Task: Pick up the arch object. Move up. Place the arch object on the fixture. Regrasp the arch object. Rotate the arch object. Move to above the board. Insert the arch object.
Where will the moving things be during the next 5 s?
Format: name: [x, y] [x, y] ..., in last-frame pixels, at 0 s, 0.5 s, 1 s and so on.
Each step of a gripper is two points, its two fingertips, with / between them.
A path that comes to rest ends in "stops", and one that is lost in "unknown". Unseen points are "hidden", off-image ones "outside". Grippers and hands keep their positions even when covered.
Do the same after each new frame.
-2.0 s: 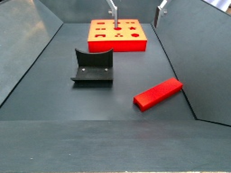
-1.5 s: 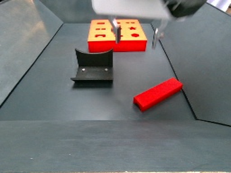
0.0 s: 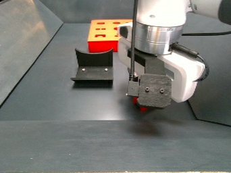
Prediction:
red arch-shaped bar: [158, 94] [158, 94] [158, 94] [159, 95] [162, 99] [159, 96] [159, 91] [163, 82] [165, 73] [168, 63] [172, 49]
gripper: [134, 89]/[155, 107] [143, 91]/[164, 111] [147, 95]/[169, 114] [150, 95]/[171, 114] [153, 98]/[163, 107] [151, 96]/[160, 104] [150, 92]/[159, 100] [152, 83]/[162, 92] [154, 75]/[164, 84] [156, 64]/[168, 73] [161, 49]/[174, 58]

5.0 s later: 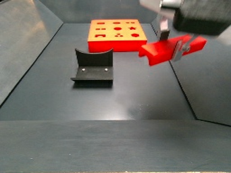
red arch-shaped bar: [172, 49] [157, 29] [135, 21] [121, 19] [110, 17] [99, 15] [95, 18] [93, 28] [93, 43] [93, 55] [93, 55]
gripper: [161, 49]/[174, 58] [147, 31]/[161, 38] [126, 23]/[140, 27] [112, 21]/[126, 22] [101, 18]/[115, 19] [92, 16]/[106, 17] [85, 15]/[99, 16] [87, 31]/[100, 31] [88, 53]/[99, 52] [81, 59]/[106, 58] [77, 43]/[104, 42]

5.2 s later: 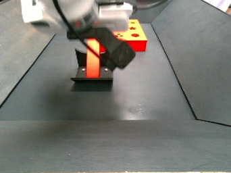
red arch-shaped bar: [93, 55] [93, 55] [93, 55] [93, 55] [93, 55] [93, 55] [93, 55] [93, 55] [93, 55] [93, 55] [100, 47]
gripper: [76, 35]/[104, 35] [72, 13]/[102, 11] outside outside outside outside outside outside [79, 20]/[107, 17] [81, 39]/[107, 37] [90, 45]/[101, 44]

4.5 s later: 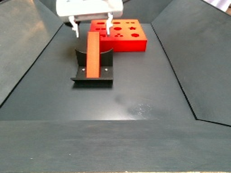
red arch-shaped bar: [93, 55] [100, 47] [108, 40] [126, 28] [147, 14] [151, 11] [145, 15] [145, 16] [147, 15] stops
gripper: [81, 39]/[107, 37] [90, 45]/[101, 44] [99, 31]/[112, 30] [113, 7]/[128, 6] outside outside outside outside outside outside outside

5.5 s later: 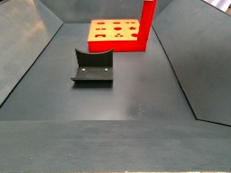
red arch-shaped bar: [147, 16] [148, 14] [149, 13] [149, 13] [149, 21] [145, 39] [145, 43] [144, 47] stops
gripper: outside outside outside outside [157, 7]/[143, 7] [152, 31]/[139, 32] [157, 41]/[130, 41] [161, 22]/[131, 21] [163, 15]/[134, 16] [160, 14]/[136, 19] [155, 12]/[141, 20]

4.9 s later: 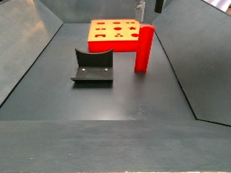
red arch-shaped bar: [144, 49] [144, 49] [144, 49] [144, 49] [144, 49] [144, 49] [144, 49] [144, 49] [144, 48] [143, 43] [144, 29]
gripper: [156, 12]/[140, 20] [151, 12]/[145, 21] [146, 11]/[152, 22] [141, 11]/[157, 22] [137, 12]/[162, 21] [134, 13]/[164, 19] [133, 15]/[165, 18] [134, 19]/[164, 20] [131, 39]/[160, 39] [137, 38]/[150, 38] [138, 15]/[153, 17]

